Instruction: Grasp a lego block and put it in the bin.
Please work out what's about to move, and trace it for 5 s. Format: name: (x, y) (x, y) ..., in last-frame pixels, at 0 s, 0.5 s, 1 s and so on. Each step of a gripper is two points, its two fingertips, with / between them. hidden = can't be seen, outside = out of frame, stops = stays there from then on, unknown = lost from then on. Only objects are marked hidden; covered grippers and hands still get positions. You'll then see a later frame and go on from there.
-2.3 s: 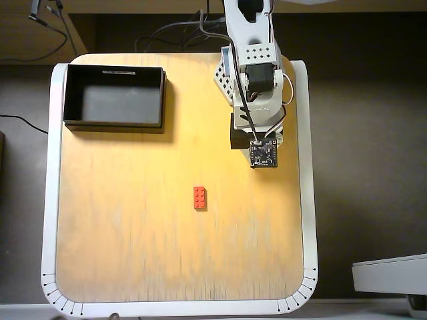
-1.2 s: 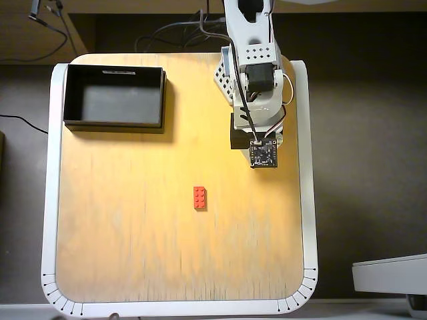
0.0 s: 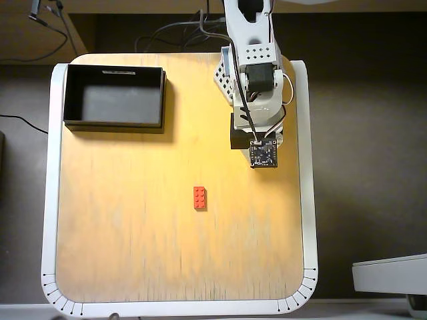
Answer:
gripper: (297, 222)/(297, 222) (297, 222)/(297, 222) (272, 251)/(271, 250) (213, 276)/(213, 270) (162, 294)/(168, 283) (157, 297)/(164, 286) (147, 300)/(156, 289) (147, 300)/(155, 289) (152, 300)/(160, 288) (152, 299)/(155, 295) (147, 297)/(150, 293)

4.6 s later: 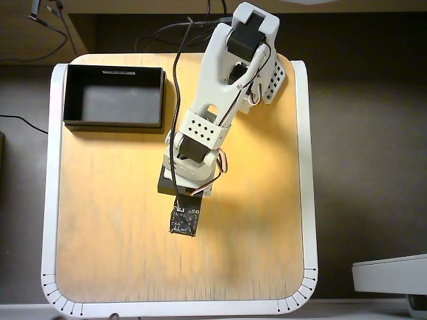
red lego block: hidden hidden (154, 184) (129, 140) (123, 118) (118, 96) (117, 99) (116, 108) (116, 115) stops
gripper: (152, 299)/(155, 295) (144, 296)/(146, 293) (103, 253)/(105, 252) (40, 158)/(42, 158) (3, 102)/(8, 103) outside/(1, 101) outside/(3, 102) outside/(9, 109) (32, 161)/(38, 162) (121, 219)/(121, 219) (228, 242)/(227, 242)

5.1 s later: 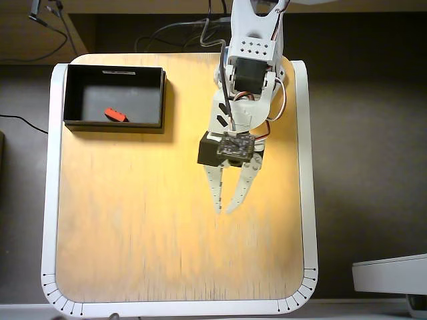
gripper: (243, 241)/(243, 241) (282, 228)/(282, 228) (283, 218)/(283, 219) (289, 220)/(288, 221) (291, 224)/(290, 224) stops

